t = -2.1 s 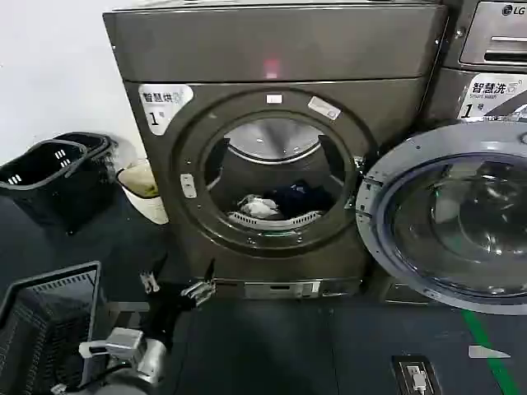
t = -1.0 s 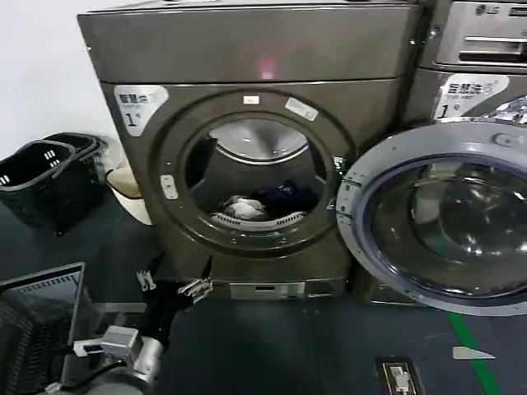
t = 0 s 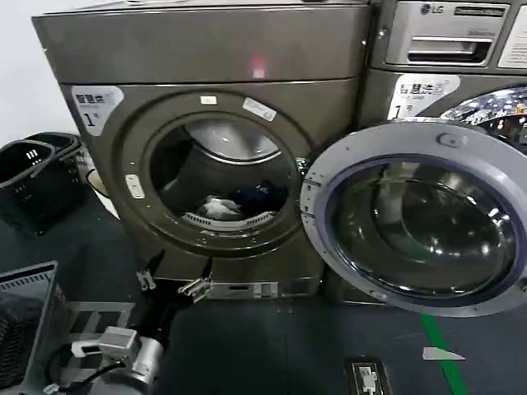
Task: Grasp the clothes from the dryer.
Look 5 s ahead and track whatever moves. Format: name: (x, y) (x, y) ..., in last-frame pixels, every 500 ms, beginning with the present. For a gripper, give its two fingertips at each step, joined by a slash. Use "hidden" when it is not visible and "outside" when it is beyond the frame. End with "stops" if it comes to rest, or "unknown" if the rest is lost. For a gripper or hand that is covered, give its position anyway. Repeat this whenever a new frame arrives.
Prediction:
white cloth: (221, 208) (221, 208) (221, 209) (220, 216) (217, 230) (217, 235) stops
robot's left gripper: (172, 250)/(209, 255) (175, 246)/(212, 251) (174, 245)/(211, 251) (174, 242)/(210, 248) (174, 243)/(210, 248) (187, 226)/(221, 231) (200, 188)/(229, 191) (214, 166)/(241, 168) (219, 151)/(243, 154) (226, 151)/(248, 159) (245, 162)/(261, 178)

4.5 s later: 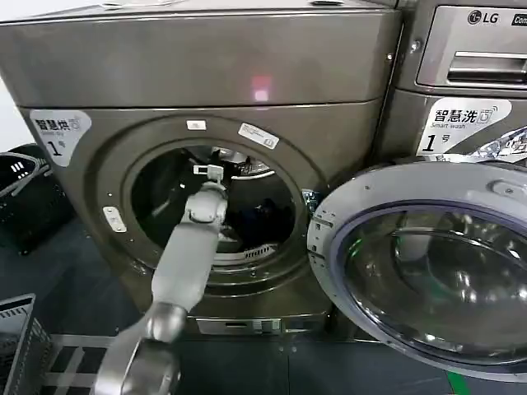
white cloth: (217, 237) (217, 237) (217, 237) (217, 237) (217, 237) (216, 238) (216, 239) (216, 240) (216, 242) (220, 226) (226, 206)
robot's left gripper: (226, 151)/(248, 159) (245, 162)/(261, 178) (243, 181)/(249, 203) (231, 193)/(231, 215) (223, 206)/(222, 227) (223, 216)/(222, 238) (232, 233)/(231, 254) (231, 250)/(231, 250) (231, 246)/(231, 246) (240, 211)/(240, 211) (246, 168)/(246, 168)

